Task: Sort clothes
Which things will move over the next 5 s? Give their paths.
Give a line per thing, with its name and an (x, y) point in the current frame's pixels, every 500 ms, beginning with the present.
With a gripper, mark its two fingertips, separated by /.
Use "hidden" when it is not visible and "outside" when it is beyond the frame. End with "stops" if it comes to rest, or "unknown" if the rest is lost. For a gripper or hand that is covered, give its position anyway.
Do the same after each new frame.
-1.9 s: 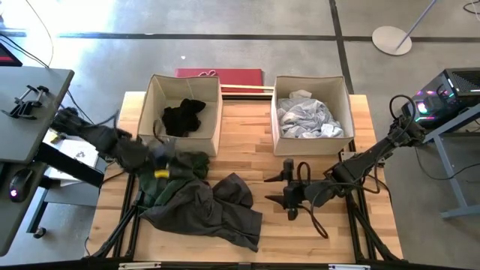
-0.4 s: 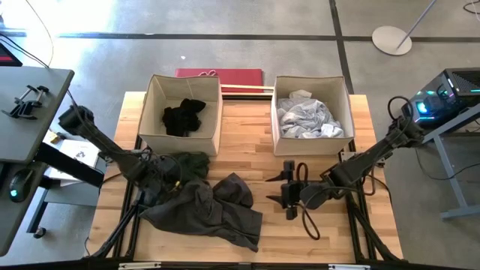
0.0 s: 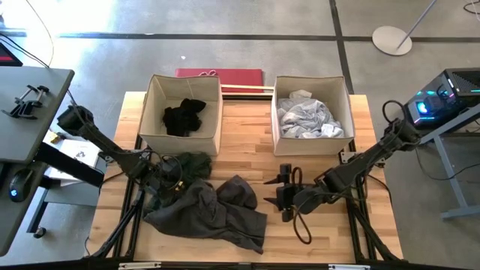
dark green garment: (178, 180) (197, 193) (207, 148) (179, 76) (181, 112) (181, 113) stops
dark gray trousers: (211, 214) (227, 231) (226, 227) stops
robot's left gripper: (177, 182)/(181, 185) (197, 190)/(197, 190) (199, 149)/(199, 149) (175, 77)/(176, 77) (186, 103)/(186, 103) (188, 113)/(188, 114) (190, 111)/(194, 117) (181, 91)/(189, 99) (182, 109)/(186, 119) (196, 151)/(197, 161) (192, 181)/(191, 190)
robot's right gripper: (264, 198)/(263, 184) (263, 199)/(263, 186) (263, 199)/(263, 186) (263, 199)/(263, 186) (263, 199)/(263, 186) (263, 199)/(263, 186) (263, 199)/(263, 185) (261, 195)/(261, 182) (244, 202)/(243, 189) (223, 207)/(224, 189) (213, 221)/(214, 203)

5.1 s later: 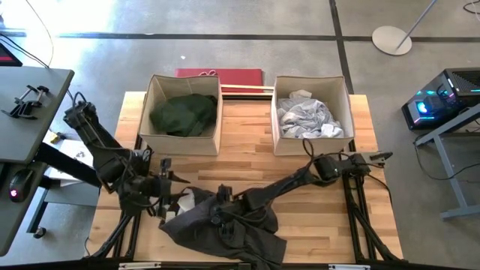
dark gray trousers: (225, 226) (226, 208) (234, 201) (240, 193) (236, 195) (232, 189) (234, 178) (235, 188) (235, 192) stops
robot's left gripper: (190, 182)/(190, 192) (181, 185)/(181, 194) (183, 193)/(183, 203) (181, 198)/(181, 208) (183, 196)/(183, 206) (181, 198)/(182, 207) stops
robot's right gripper: (215, 221)/(215, 204) (220, 188)/(220, 185) (225, 184)/(225, 183) (254, 166)/(255, 165) (233, 188)/(234, 187) (224, 157)/(225, 156) (239, 147)/(239, 146) (239, 178)/(240, 178) (234, 187)/(238, 176) (224, 187)/(229, 172) (231, 189)/(236, 178)

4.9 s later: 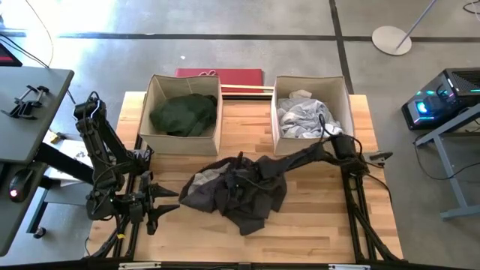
dark gray trousers: (235, 193) (233, 191) (241, 190) (241, 184) (240, 190) (241, 188) (241, 188) (241, 188) (233, 188) (219, 187) (213, 188)
robot's left gripper: (179, 196)/(180, 206) (177, 191)/(179, 201) (168, 187)/(171, 197) (176, 198)/(177, 208) (186, 199)/(186, 210) (196, 176)/(197, 185) (195, 174)/(197, 183) (193, 175)/(194, 184) (181, 173)/(183, 181) (174, 173)/(176, 183) (186, 204)/(184, 214)
robot's right gripper: (230, 188)/(235, 176) (229, 190)/(232, 182) (226, 178)/(227, 176) (231, 168)/(232, 166) (225, 171)/(228, 165) (234, 161)/(241, 151) (227, 187)/(231, 172) (237, 197)/(238, 181) (232, 193)/(232, 190) (209, 187)/(209, 185) (208, 183)/(209, 181)

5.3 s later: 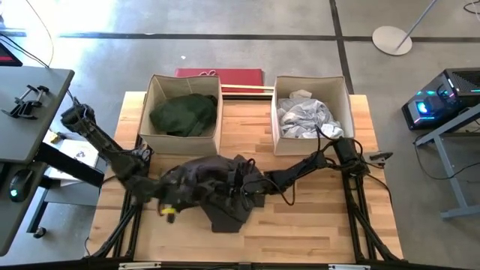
dark gray trousers: (217, 190) (225, 189) (231, 190) (226, 191) (210, 161) (186, 110) (170, 73) (178, 87) (186, 101) (189, 108) (189, 109)
robot's left gripper: (206, 191)/(203, 204) (210, 180)/(206, 193) (214, 184)/(211, 194) (213, 190)/(212, 190) (204, 182)/(204, 182) (176, 111)/(176, 111) (160, 76)/(160, 77) (181, 112)/(181, 112) (192, 115)/(192, 115) (192, 101)/(197, 109) (179, 94)/(185, 102)
robot's right gripper: (212, 184)/(213, 182) (214, 185)/(215, 183) (219, 186)/(220, 182) (229, 188)/(234, 178) (248, 208)/(255, 197) (251, 216)/(259, 205) (249, 215)/(258, 204) (248, 216)/(256, 205) stops

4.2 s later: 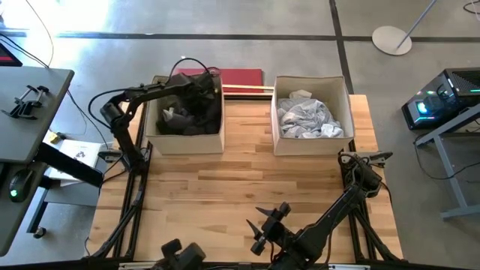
robot's left gripper: (197, 112)/(199, 116) (187, 88)/(193, 97) (182, 117)/(187, 123) (180, 119)/(185, 125) (173, 96)/(178, 102) (172, 112)/(174, 120) (171, 128)/(171, 134) (172, 128)/(172, 134) (172, 130)/(172, 136) (172, 127)/(172, 133) (177, 128)/(178, 133)
robot's right gripper: (248, 218)/(256, 207) (247, 219)/(255, 208) (247, 219)/(255, 208) (247, 219)/(255, 208) (247, 217)/(255, 206) (262, 202)/(270, 192) (289, 182)/(289, 182) (256, 204)/(256, 204) (292, 160)/(292, 160) (311, 157)/(311, 157) (312, 154)/(312, 154)

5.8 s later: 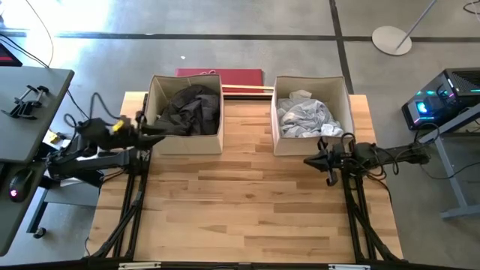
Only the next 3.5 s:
robot's left gripper: (167, 131)/(167, 136) (180, 145)/(179, 148) (188, 155)/(188, 156) stops

